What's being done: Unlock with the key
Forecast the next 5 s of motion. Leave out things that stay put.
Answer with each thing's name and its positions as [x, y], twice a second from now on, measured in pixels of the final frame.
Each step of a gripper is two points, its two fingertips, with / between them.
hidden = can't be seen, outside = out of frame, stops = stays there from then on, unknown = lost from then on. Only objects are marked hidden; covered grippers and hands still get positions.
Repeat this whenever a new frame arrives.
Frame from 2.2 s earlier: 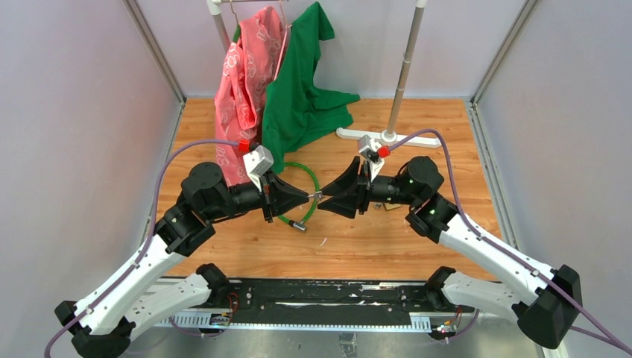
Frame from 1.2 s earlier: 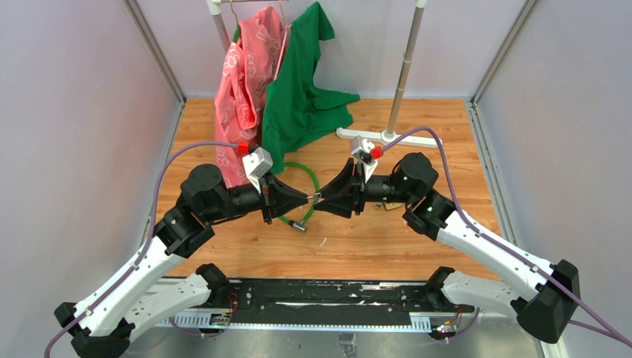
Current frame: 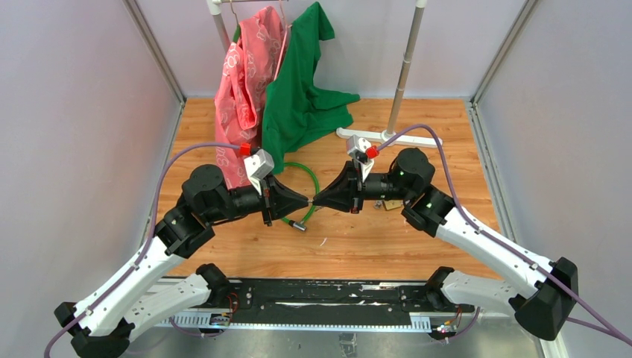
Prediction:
green cable lock: [292, 195] [292, 195] [292, 195] [292, 195] [292, 195] [292, 195] [293, 195] [299, 200] [307, 208] stops
small metal keys on a ring: [316, 204] [320, 207] [336, 206] [351, 213] [358, 222] [358, 223] [359, 223] [361, 223] [367, 223] [370, 225] [371, 226]
robot's left gripper: [308, 201]/[308, 201] [303, 191]/[311, 208] [282, 187]/[305, 201] [288, 208]/[309, 225] [296, 208]/[302, 237] [295, 213]/[292, 240] [302, 210]/[299, 231] [301, 224]/[300, 231] [324, 234]/[322, 252] [326, 234]/[326, 249] [329, 239]/[329, 244]
robot's right gripper: [313, 202]/[313, 200] [314, 203]/[314, 203] [335, 201]/[335, 201] [351, 209]/[351, 209] [358, 218]/[358, 218] [358, 218]/[358, 218] [360, 219]/[360, 219] [360, 219]/[360, 219] [368, 218]/[368, 218] stops

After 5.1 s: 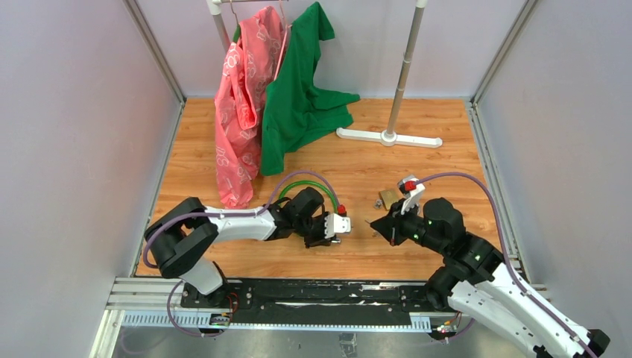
green cable lock: [310, 212] [324, 202] [326, 197] [327, 194] [328, 192] [331, 191] [334, 194] [335, 195] stops
small metal keys on a ring: [371, 226] [373, 230] [376, 233] [377, 237] [374, 239] [366, 238] [363, 232] stops
robot's left gripper: [330, 239]/[330, 244] [340, 225]/[340, 230] [346, 224]/[346, 229] [346, 219]/[346, 224] [343, 215]/[344, 221] [346, 216]/[347, 222] [348, 221]/[348, 227] stops
robot's right gripper: [372, 223]/[372, 223] [373, 226]/[373, 226] [378, 226]/[378, 226] [378, 228]/[378, 228] [369, 236]/[369, 236] [364, 231]/[364, 231] stops

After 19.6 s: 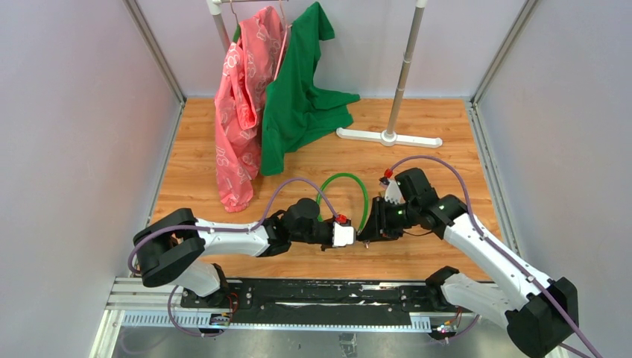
green cable lock: [342, 209] [343, 209] [344, 208] [342, 208] [339, 204] [332, 189] [322, 173] [313, 170] [312, 176] [321, 181] [331, 196]
small metal keys on a ring: [364, 241] [364, 241] [363, 241] [363, 241] [362, 236] [359, 222] [361, 214] [364, 209] [366, 215] [367, 227] [367, 245]
robot's left gripper: [356, 236]/[356, 242] [357, 236]/[357, 242] [358, 236]/[357, 241] [356, 238]/[356, 243] [354, 233]/[354, 238] [351, 216]/[352, 221] [354, 207]/[355, 213] [354, 203]/[357, 209] [358, 208]/[359, 213] [357, 219]/[358, 225] [359, 238]/[359, 243]
robot's right gripper: [359, 238]/[366, 240] [358, 238]/[366, 239] [364, 241]/[364, 241] [365, 242]/[365, 242] [362, 238]/[362, 238] [357, 221]/[357, 221] [362, 212]/[362, 212] [363, 202]/[365, 219] [377, 201]/[390, 220] [382, 212]/[404, 220] [371, 215]/[389, 223]

